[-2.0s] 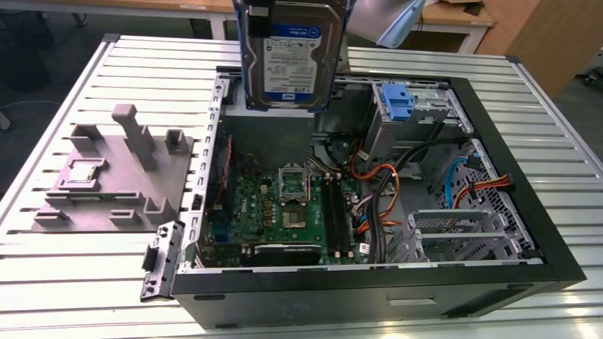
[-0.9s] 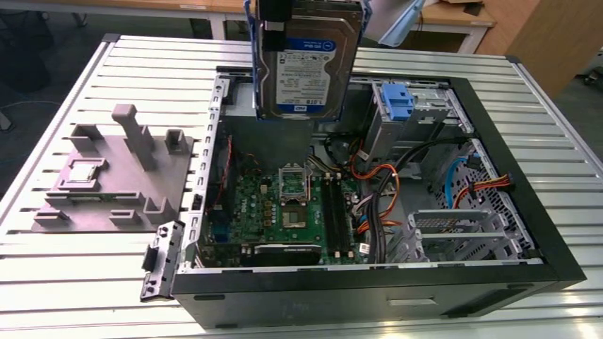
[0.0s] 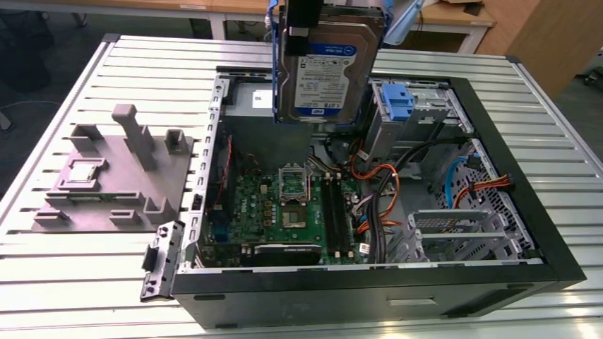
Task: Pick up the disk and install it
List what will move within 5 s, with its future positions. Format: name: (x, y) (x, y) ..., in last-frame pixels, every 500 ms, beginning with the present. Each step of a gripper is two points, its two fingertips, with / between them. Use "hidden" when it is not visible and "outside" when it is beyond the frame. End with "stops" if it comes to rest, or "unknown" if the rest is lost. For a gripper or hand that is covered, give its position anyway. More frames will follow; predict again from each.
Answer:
hard disk in blue caddy: (326, 63) (327, 63) (327, 63) (327, 65) (328, 74) (330, 79) (343, 81) (359, 83) (364, 87) (368, 91) (371, 96)
gripper: (294, 38)/(295, 53) (295, 38)/(296, 53) (295, 38)/(296, 53) (296, 39)/(297, 54) (296, 47)/(297, 63) (297, 54)/(298, 71) (311, 56)/(312, 72) (328, 57)/(331, 73) (331, 58)/(333, 75) (332, 66)/(335, 84) (333, 73)/(336, 92)

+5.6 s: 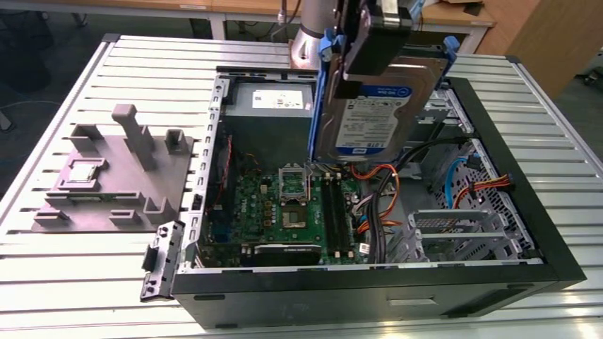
hard disk in blue caddy: (375, 102) (380, 102) (384, 102) (385, 104) (387, 106) (394, 107) (398, 108) (398, 109) (399, 110) (399, 111) (404, 117)
gripper: (340, 75)/(343, 94) (349, 76)/(353, 94) (350, 76)/(354, 95) (350, 78)/(354, 97) (352, 80)/(356, 99) (359, 81)/(363, 100) (364, 81)/(368, 100) (364, 81)/(369, 100) (364, 81)/(369, 100) (365, 84)/(370, 103) (367, 92)/(372, 112)

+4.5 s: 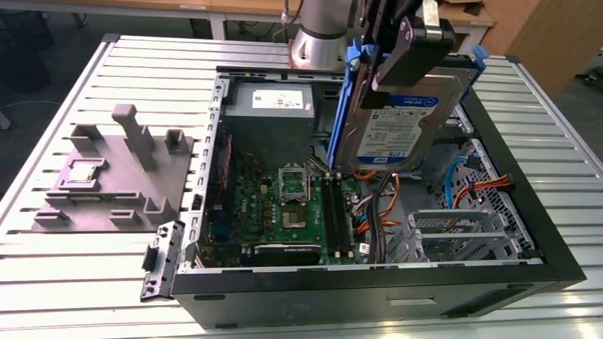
hard disk in blue caddy: (399, 111) (404, 117) (409, 122) (420, 124) (425, 130) (428, 136) (431, 140) (431, 140) (432, 141) (436, 142) (445, 145)
gripper: (365, 84)/(370, 103) (367, 92)/(372, 112) (373, 95)/(379, 116) (385, 97)/(391, 118) (391, 102)/(398, 123) (394, 111)/(401, 132) (395, 113)/(402, 135) (395, 113)/(402, 135) (395, 113)/(402, 135) (401, 114)/(408, 136) (413, 117)/(420, 139)

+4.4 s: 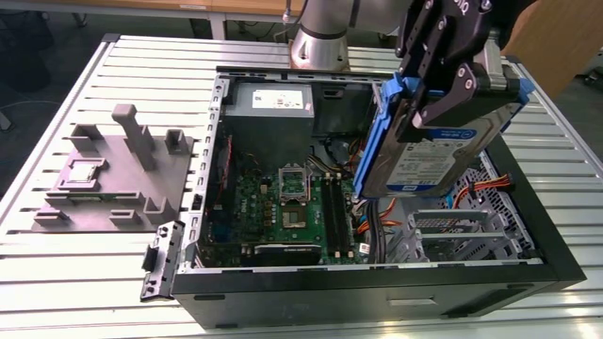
hard disk in blue caddy: (434, 141) (443, 144) (452, 147) (460, 150) (469, 153) (478, 155) (485, 156) (490, 158) (493, 164) (495, 168) (497, 171)
gripper: (399, 114)/(406, 136) (410, 117)/(418, 138) (422, 120)/(430, 142) (429, 124)/(438, 146) (439, 128)/(448, 150) (448, 129)/(457, 151) (455, 130)/(465, 152) (461, 132)/(471, 153) (465, 138)/(475, 160) (468, 141)/(478, 163) (470, 145)/(480, 168)

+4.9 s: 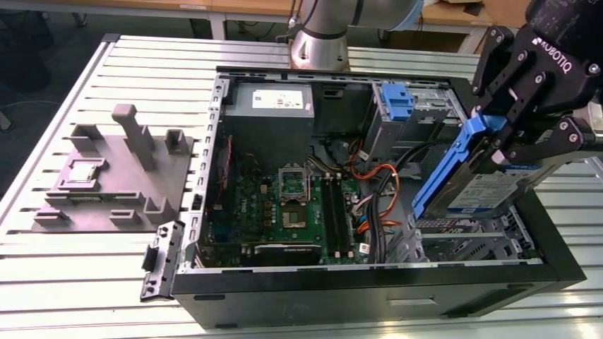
hard disk in blue caddy: (497, 170) (497, 173) (497, 176) (497, 178) (497, 180) (497, 182) (496, 184) (494, 186) stops
gripper: (469, 144)/(480, 167) (470, 149)/(480, 171) (473, 151)/(483, 173) (473, 153)/(483, 175) (474, 155)/(485, 177) (474, 156)/(485, 179) (473, 157)/(484, 180) (472, 159)/(482, 182) (470, 162)/(480, 185) stops

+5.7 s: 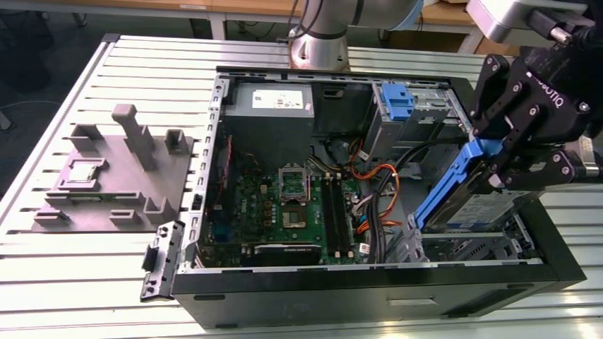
hard disk in blue caddy: (492, 189) (490, 191) (489, 192) (489, 192) (476, 206) (444, 241) stops
gripper: (468, 165)/(478, 187) (466, 168)/(476, 190) (465, 169)/(474, 192) (465, 169)/(474, 192) (465, 169)/(474, 192) (463, 164)/(477, 197) (461, 168)/(475, 199) (462, 183)/(467, 194) (461, 193)/(461, 193) stops

